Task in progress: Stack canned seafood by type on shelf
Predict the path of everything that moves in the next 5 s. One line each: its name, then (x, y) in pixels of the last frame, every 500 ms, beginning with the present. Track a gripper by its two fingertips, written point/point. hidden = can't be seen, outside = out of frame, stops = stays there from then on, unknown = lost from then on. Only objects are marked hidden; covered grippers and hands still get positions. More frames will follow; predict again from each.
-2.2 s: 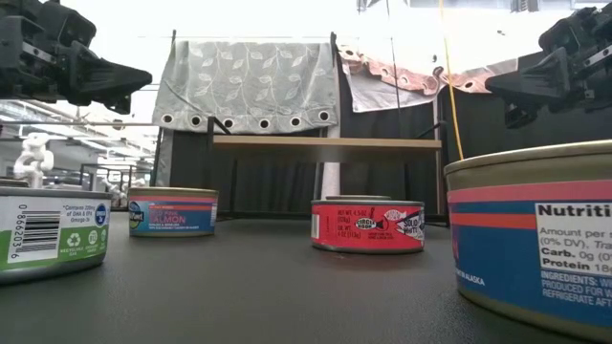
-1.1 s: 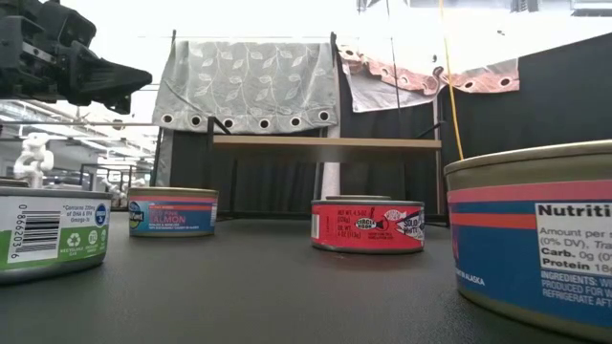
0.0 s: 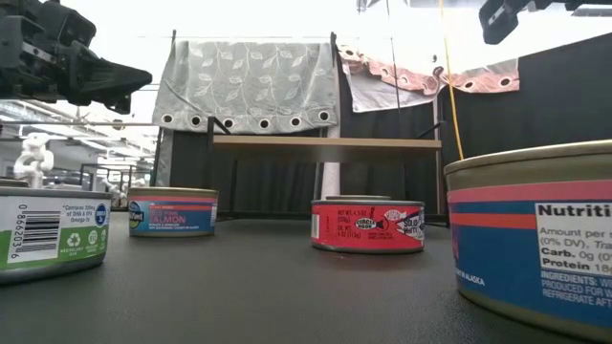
right gripper: outside outside outside outside outside outside outside (471, 25)/(471, 20) (461, 58)/(461, 53) (436, 51)/(436, 46) (423, 48)/(423, 42)

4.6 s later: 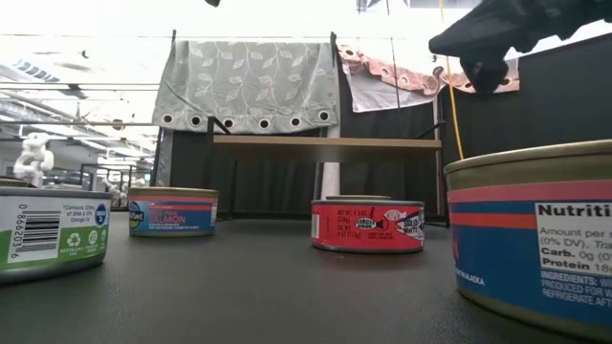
left gripper: outside (243, 19)/(244, 14) (253, 6)/(253, 4) (266, 6)/(267, 1) outside outside outside outside outside outside outside
right gripper: (430, 48)/(430, 42) (421, 48)/(421, 42) (419, 50)/(418, 45) (395, 13)/(395, 8) outside outside outside outside outside outside outside

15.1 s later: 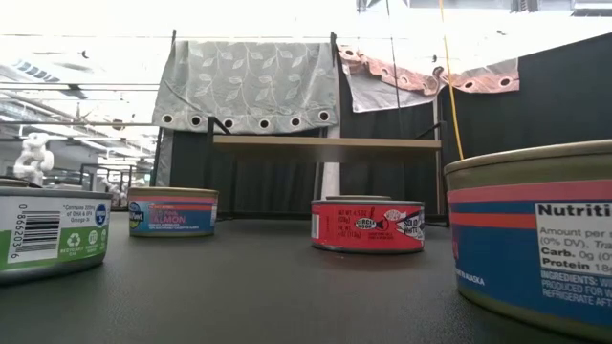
pink and blue salmon can: hidden hidden hidden hidden hidden hidden hidden hidden (285, 4) (284, 14) (283, 31)
left gripper: outside outside outside outside outside outside outside outside (274, 11)/(272, 0) (273, 23)/(271, 7) (273, 41)/(269, 18)

